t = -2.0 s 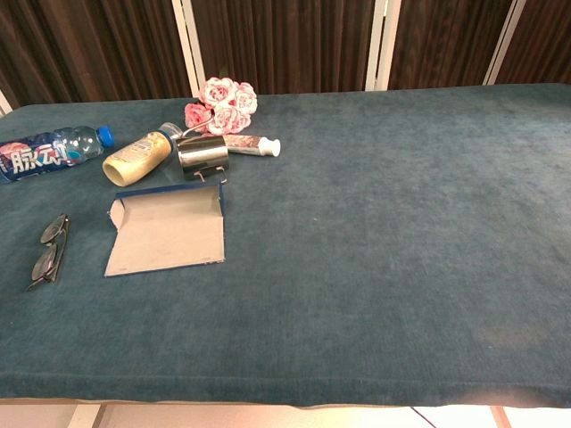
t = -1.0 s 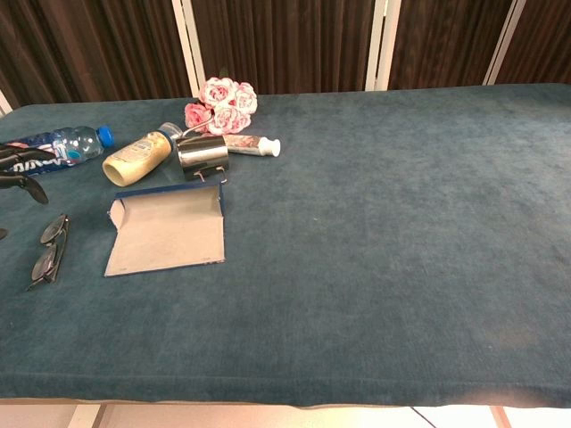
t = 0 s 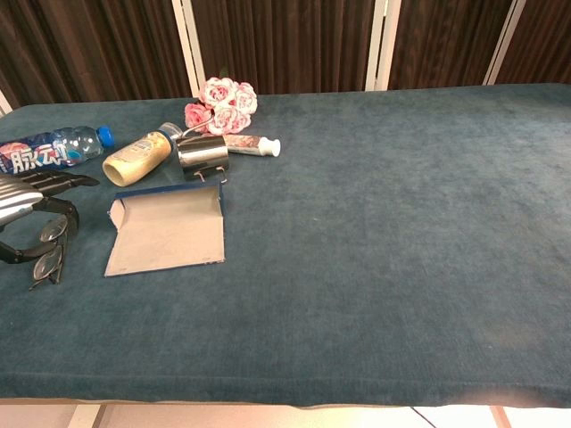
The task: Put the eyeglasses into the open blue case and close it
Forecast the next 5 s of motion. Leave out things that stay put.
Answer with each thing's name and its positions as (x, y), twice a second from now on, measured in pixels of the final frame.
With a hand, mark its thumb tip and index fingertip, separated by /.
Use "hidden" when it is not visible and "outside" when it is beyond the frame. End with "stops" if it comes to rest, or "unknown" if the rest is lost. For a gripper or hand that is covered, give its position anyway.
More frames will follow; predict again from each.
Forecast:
dark-framed eyeglasses: (52, 251) (51, 251) (60, 250) (82, 244) (131, 215) (157, 213) (155, 208) (148, 197) (151, 205) stops
blue glasses case: (167, 228) (167, 228) (167, 228) (167, 228) (167, 228) (167, 228) (162, 227) (151, 224) stops
silver and black robot hand: (55, 243)/(72, 235) (52, 244)/(62, 239) (57, 244)/(62, 240) (73, 238)/(77, 233) (122, 209)/(125, 203) (153, 208)/(155, 203) (153, 204)/(154, 200) (145, 193)/(147, 188) (146, 195)/(153, 183) (156, 193)/(167, 164) (146, 255)/(164, 219)

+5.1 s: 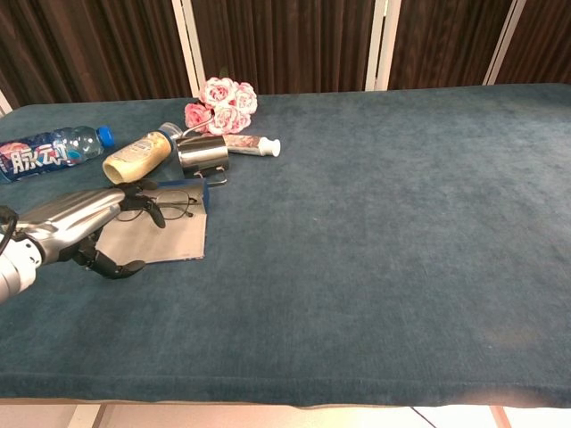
dark-framed eyeglasses: (151, 205) (151, 205) (151, 204) (150, 201) (151, 197) (154, 191) (156, 188) hidden (161, 226) hidden hidden
blue glasses case: (151, 223) (151, 223) (150, 221) (149, 217) (150, 208) (153, 196) (156, 193) (158, 215) (158, 224) stops
silver and black robot hand: (145, 263)/(163, 226) (140, 271)/(161, 230) (140, 268)/(157, 235) (138, 261)/(154, 232) (138, 244)/(152, 223) (140, 218)/(150, 211) (140, 207)/(148, 202) (136, 204)/(145, 198) (136, 199)/(145, 198) (148, 191)/(156, 195) (153, 192)/(162, 186)

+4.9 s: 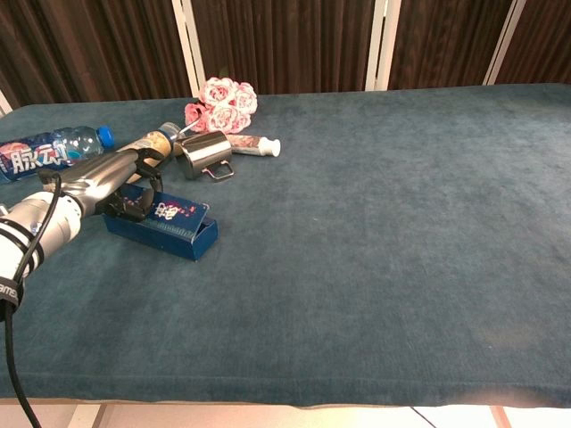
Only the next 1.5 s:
silver and black robot hand: (151, 190)/(159, 193) (162, 197)/(176, 153) (118, 202)/(137, 137) (48, 216)/(74, 132)

